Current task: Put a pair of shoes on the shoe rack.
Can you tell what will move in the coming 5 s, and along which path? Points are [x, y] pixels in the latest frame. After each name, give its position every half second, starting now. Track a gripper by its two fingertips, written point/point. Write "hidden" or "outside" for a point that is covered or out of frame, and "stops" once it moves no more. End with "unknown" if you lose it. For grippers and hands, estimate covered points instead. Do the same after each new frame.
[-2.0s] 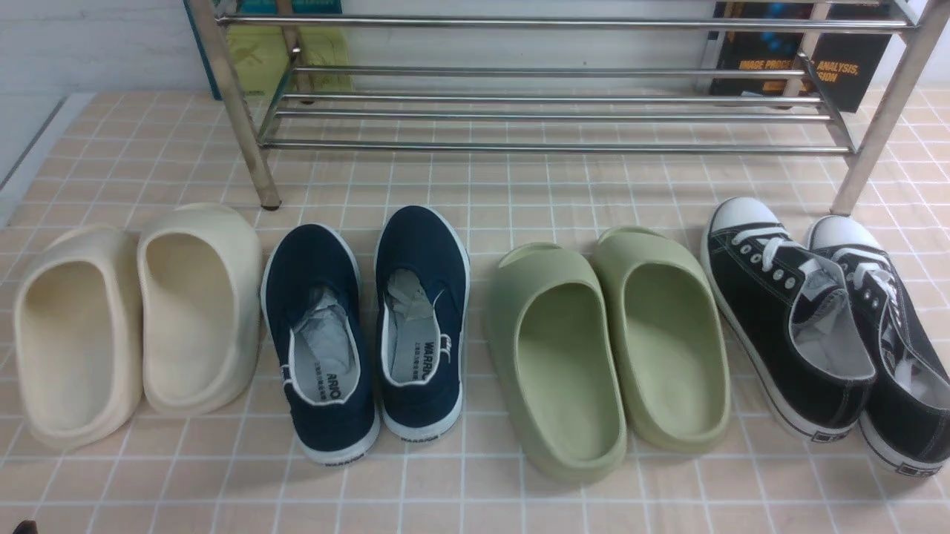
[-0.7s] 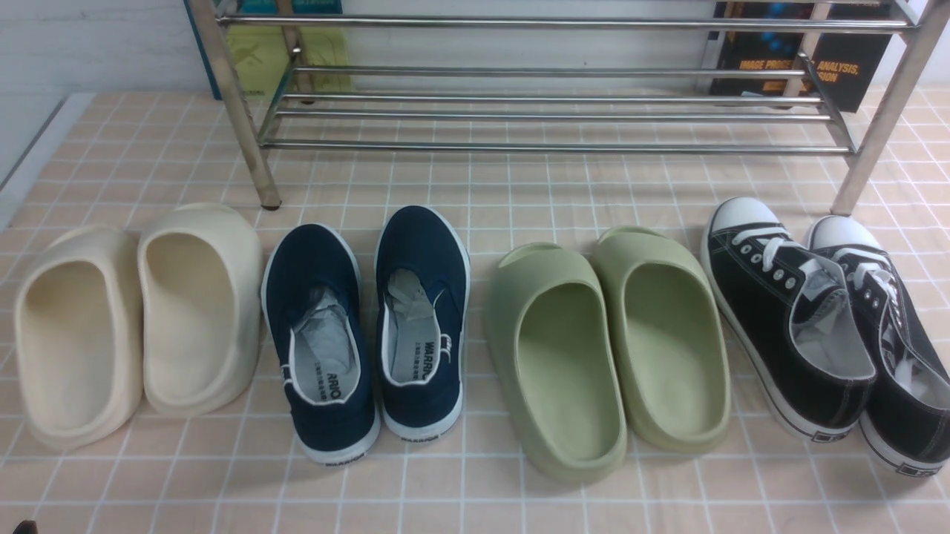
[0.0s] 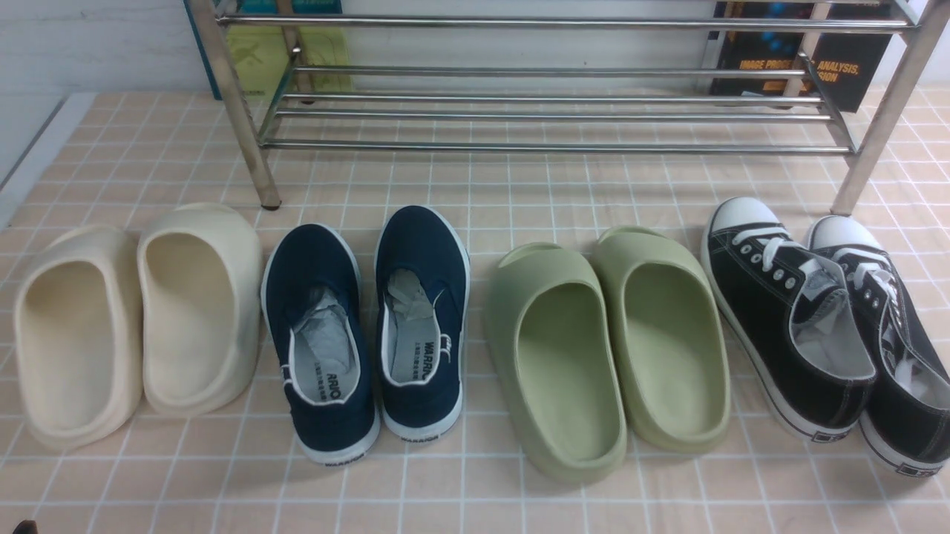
navy slip-on shoe: [321, 343] [321, 343] [321, 343] [321, 343] [321, 343] [321, 343] [319, 346] [301, 343] [294, 240] [317, 182] [340, 123]
robot's left gripper: outside [39, 517]/[53, 497] [23, 489]/[26, 466] outside [90, 330]/[107, 333] [260, 369]/[335, 382] [301, 386]/[333, 391] [297, 341]/[304, 343] [300, 200]/[307, 201] [326, 130]/[332, 130] [347, 106]/[353, 106]

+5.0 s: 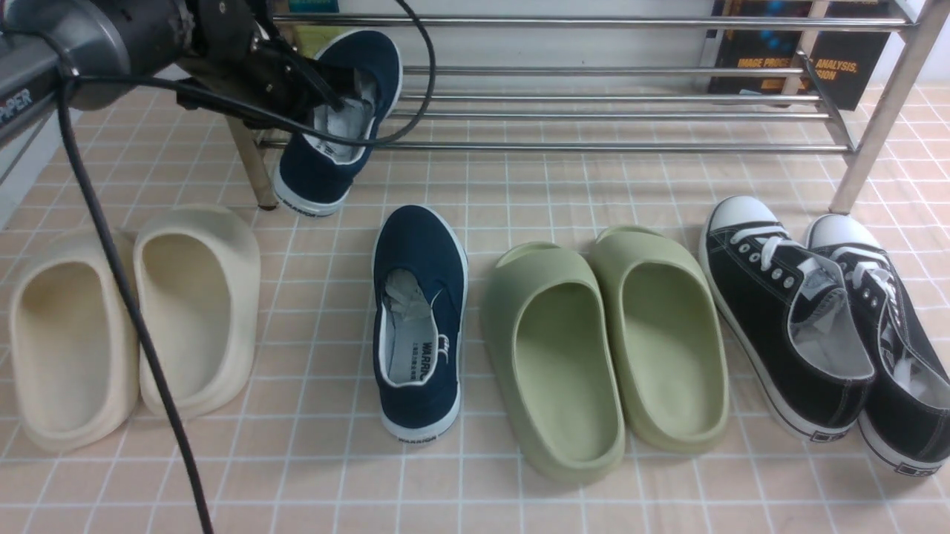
navy slip-on shoe: [340, 123] [364, 79] [360, 95] stops
navy slip-on shoe: [422, 322] [422, 322] [422, 322] [422, 322] [422, 322] [422, 322] [422, 322] [422, 322] [422, 322] [425, 311] [434, 225]
robot's left gripper: [347, 106]/[353, 106] [377, 66]/[387, 64] [336, 34]/[372, 29] [426, 163]/[426, 163] [380, 149]/[380, 149] [366, 107]/[372, 107] [253, 89]/[261, 91] [357, 341]/[373, 345] [392, 356]/[457, 365] [410, 348]/[414, 349] [411, 192]/[415, 192]

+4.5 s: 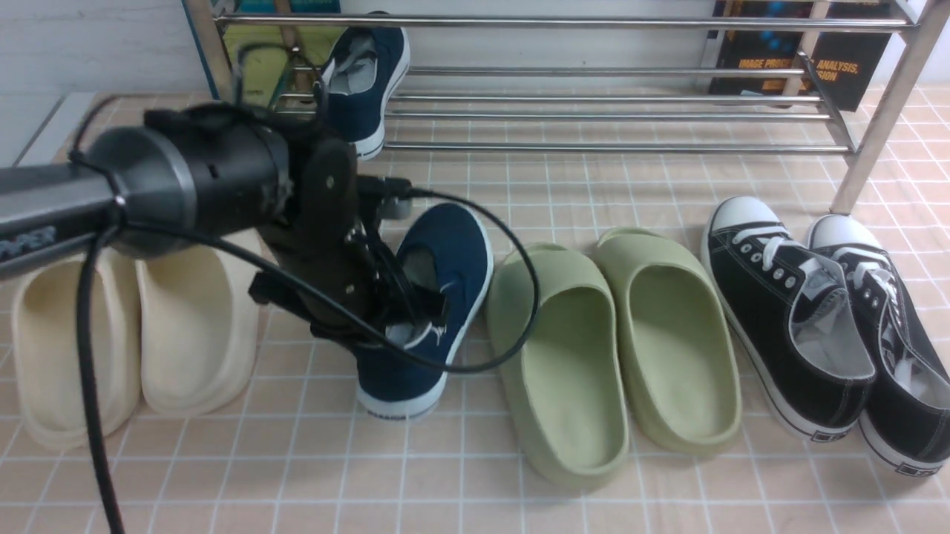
navy slip-on shoe: [425, 311] [434, 225] [444, 138] [448, 95] [446, 107] [448, 100] [447, 94] stops
green slide sandal: [560, 366] [552, 363] [544, 360] stops
robot's left gripper: [410, 348]/[414, 349] [411, 192]/[415, 192] [444, 139]/[447, 138] [444, 94]/[462, 91] [380, 65]/[409, 66] [462, 180]/[464, 180] [475, 133]/[477, 133] [404, 61]/[407, 61] [115, 7]/[123, 9] outside outside

